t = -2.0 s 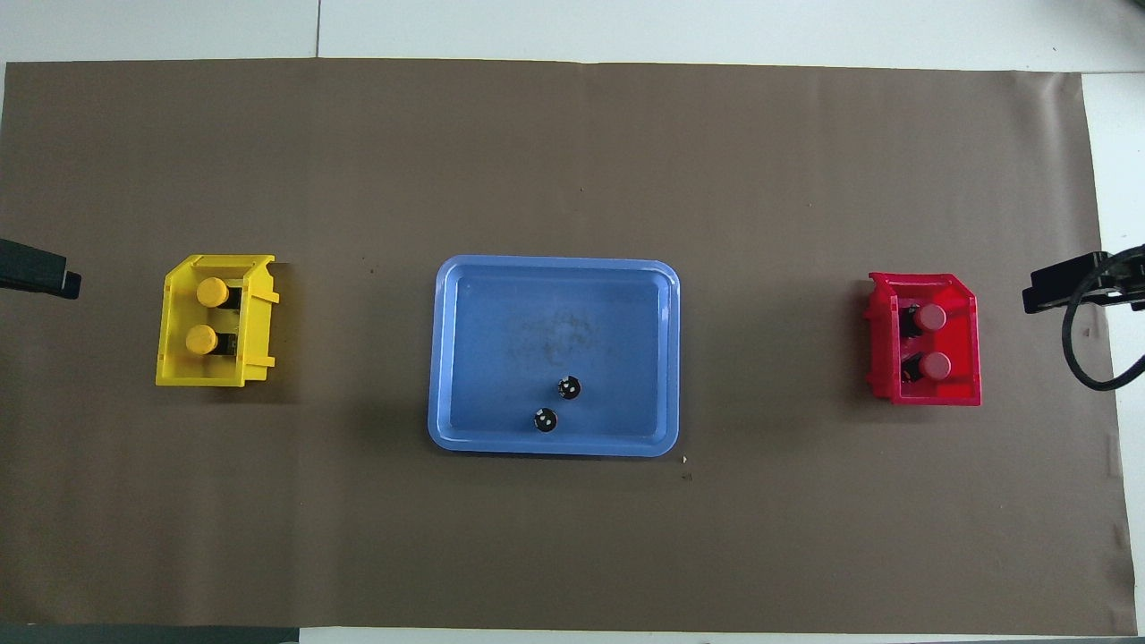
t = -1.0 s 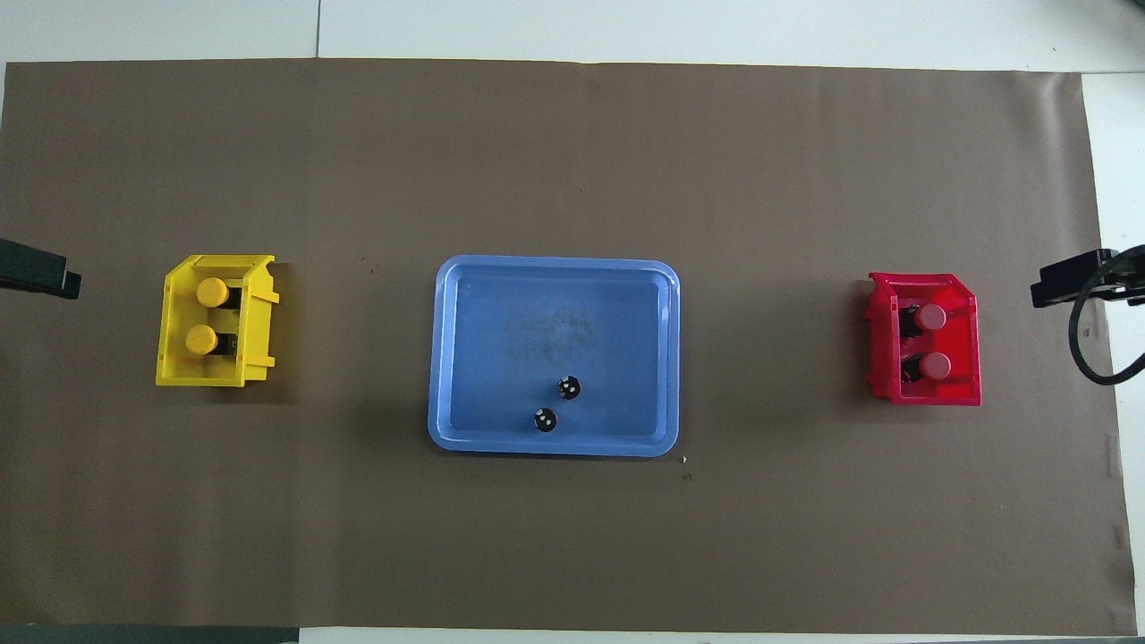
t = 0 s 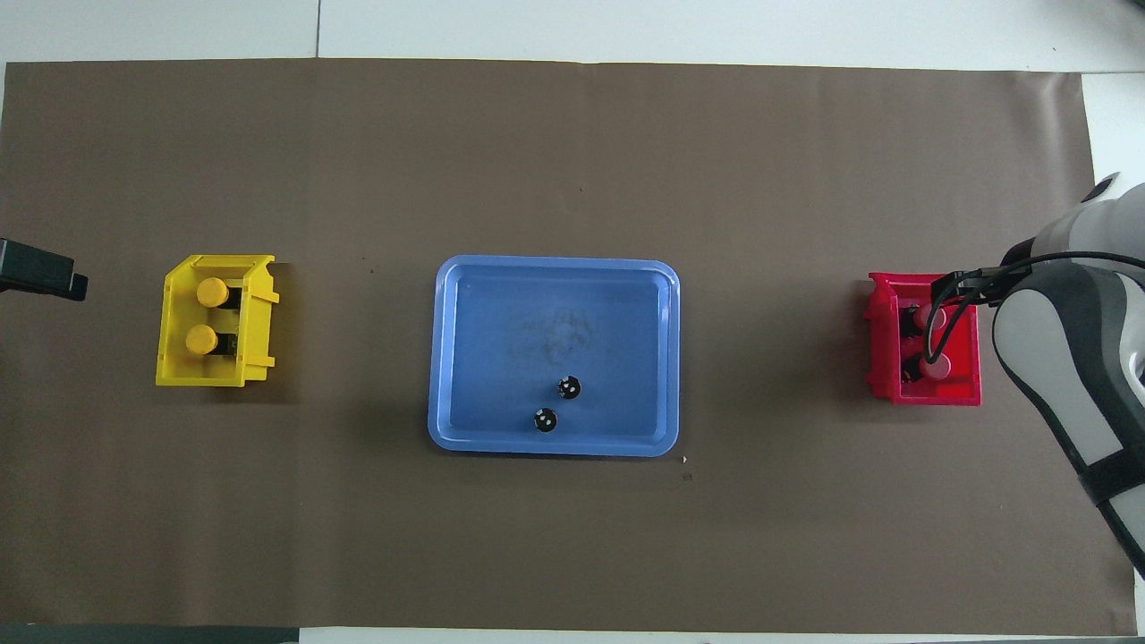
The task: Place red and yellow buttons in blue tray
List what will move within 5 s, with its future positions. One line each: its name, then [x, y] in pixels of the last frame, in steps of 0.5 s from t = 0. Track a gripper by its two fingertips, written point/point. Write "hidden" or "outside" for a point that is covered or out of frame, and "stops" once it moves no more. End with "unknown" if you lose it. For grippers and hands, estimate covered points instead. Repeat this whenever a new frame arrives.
red push button: [923, 318] [923, 318] [923, 318] [923, 318] [934, 312] hidden hidden hidden hidden [569, 326] [569, 326]
yellow push button: [218, 293] [218, 293] [218, 293] [218, 293] [218, 293] [218, 293] [218, 293] [218, 293] [213, 290] [186, 275] [313, 278]
robot's left gripper: [72, 286]/outside [79, 291]/outside [77, 290]/outside [79, 288]/outside [83, 293]/outside [152, 280]/[68, 277] [212, 281]/[157, 279] [230, 284]/[181, 283] [232, 293]/[185, 292] [212, 287]/[183, 286] [261, 244]/[226, 249]
robot's right gripper: [989, 297]/[936, 299] [961, 306]/[913, 309] [959, 315]/[913, 317] [949, 319]/[908, 322] [956, 312]/[926, 315] [987, 248]/[950, 255] [669, 268]/[635, 270] [594, 301]/[563, 301] [585, 325]/[555, 325] [593, 319]/[547, 318] [802, 232]/[735, 233]

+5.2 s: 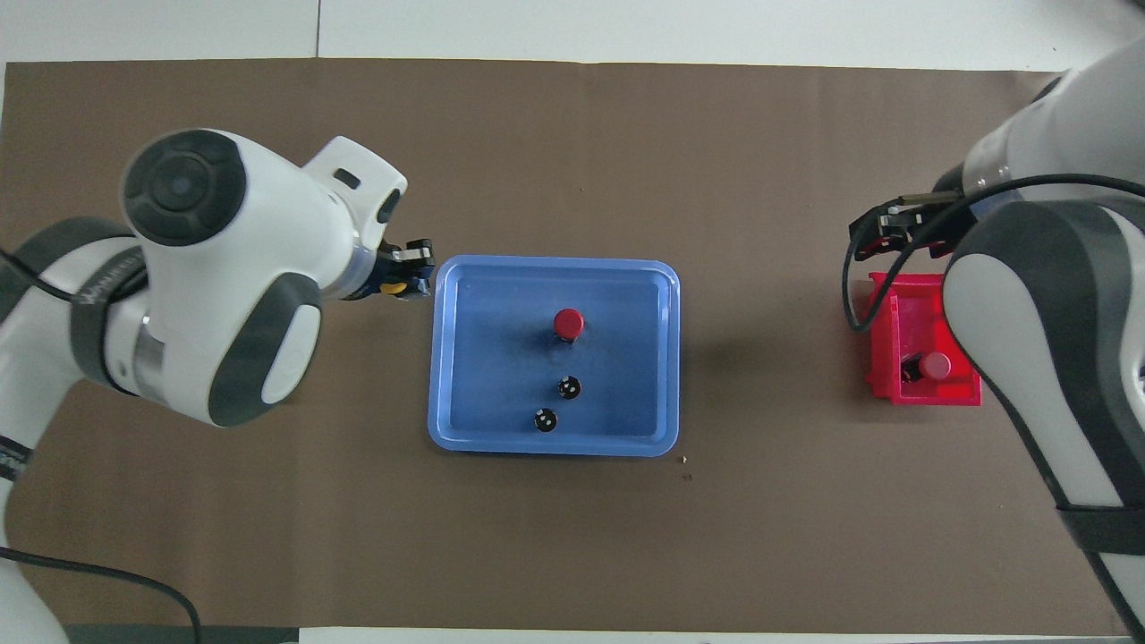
red push button: [928, 367] [928, 367] [928, 367] [928, 367] [928, 367] [930, 365] [905, 328] [857, 267] hidden hidden hidden
yellow push button: [404, 284] [521, 313] stops
yellow push button: hidden hidden [209, 340] hidden [209, 340] [209, 340] [209, 340] [209, 340] [209, 340] [193, 326] [190, 287]
robot's left gripper: [405, 274]/[372, 280] [522, 312]/[493, 318] [525, 306]/[478, 317] [391, 279]/[312, 285] [114, 288]/[16, 278] [180, 279]/[99, 271] [211, 311]/[150, 308] [223, 326]/[168, 324] [225, 335]/[173, 334] [212, 330]/[183, 331] [177, 264]/[141, 268]
robot's right gripper: [932, 248]/[862, 251] [974, 324]/[921, 330] [963, 346]/[916, 353] [959, 355]/[915, 362] [957, 358]/[915, 364] [945, 364]/[914, 369] [986, 323]/[955, 329] [787, 263]/[753, 266] [695, 284]/[664, 285] [650, 313]/[620, 314] [658, 321]/[618, 323]

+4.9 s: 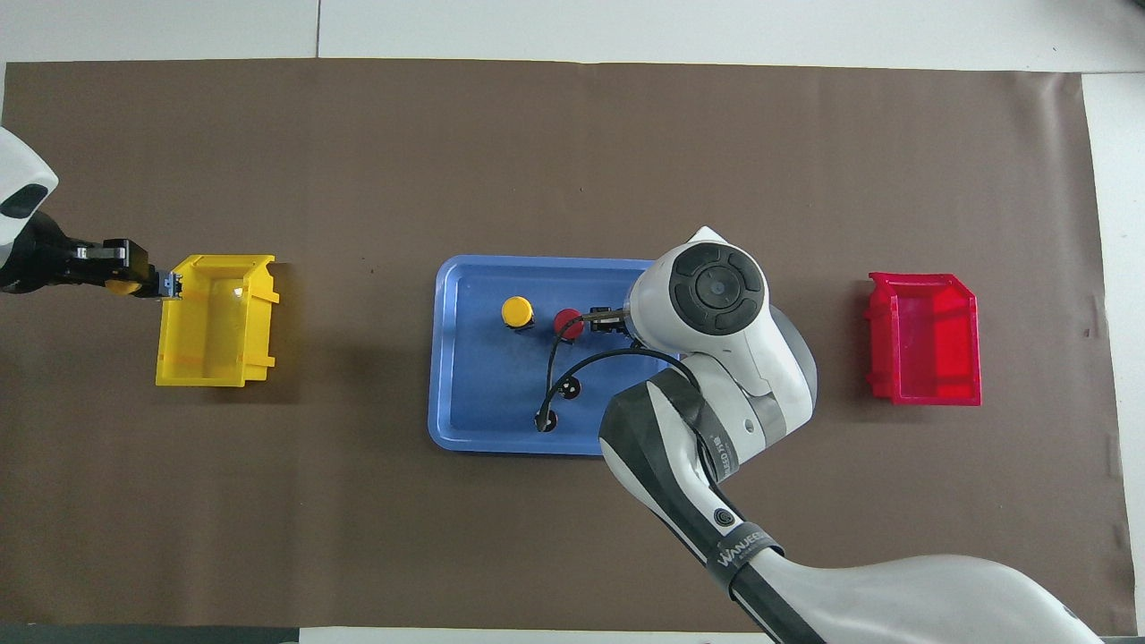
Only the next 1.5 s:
yellow push button: [141, 283] [423, 306] [465, 314] [465, 317]
robot's left gripper: [148, 272]/[112, 274] [438, 296]/[407, 302] [468, 302]/[440, 308] [477, 304]/[429, 315]
robot's right gripper: [653, 321]/[622, 322] [724, 268]/[651, 264] [979, 253]/[889, 241] outside/[1071, 305]

